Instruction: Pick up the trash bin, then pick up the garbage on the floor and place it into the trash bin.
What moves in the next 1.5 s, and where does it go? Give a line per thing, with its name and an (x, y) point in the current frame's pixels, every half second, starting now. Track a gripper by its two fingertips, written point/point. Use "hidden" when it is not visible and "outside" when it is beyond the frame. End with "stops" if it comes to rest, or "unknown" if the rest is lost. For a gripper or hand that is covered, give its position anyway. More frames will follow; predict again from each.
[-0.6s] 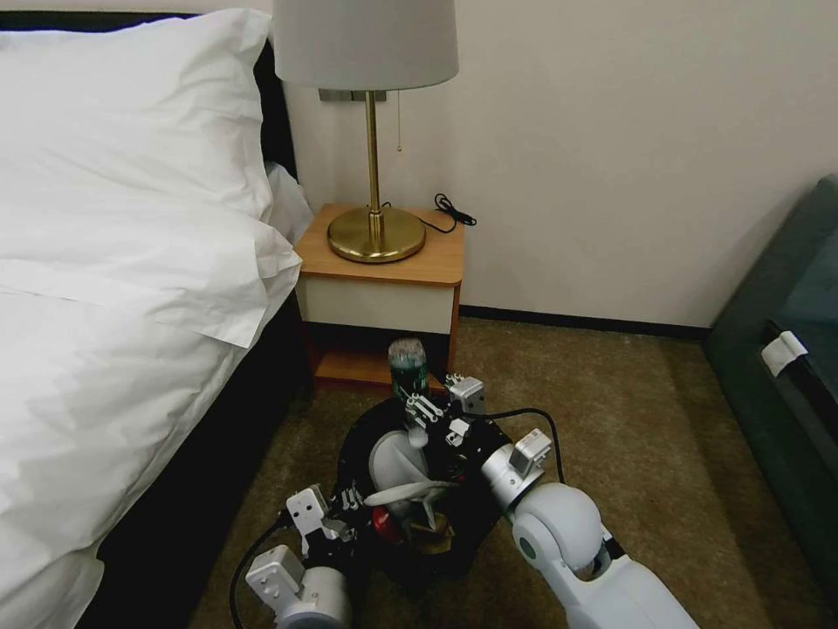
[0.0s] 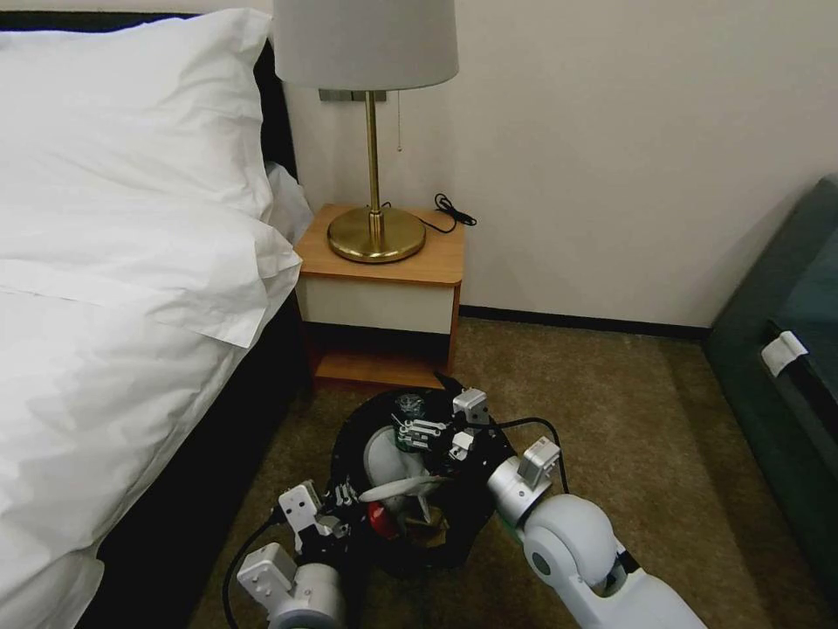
black-lined trash bin: (414, 481) (371, 460) (322, 442) (315, 443)
plastic bottle with green label: (410, 423) (369, 408) (329, 400) (338, 410)
robot's left gripper: (346, 472)/(348, 471) (307, 462)/(310, 461) (241, 450)/(244, 448) (227, 448)/(229, 446)
robot's right gripper: (434, 372)/(384, 397) (483, 333)/(427, 354) (683, 335)/(609, 334) (716, 366)/(636, 361)

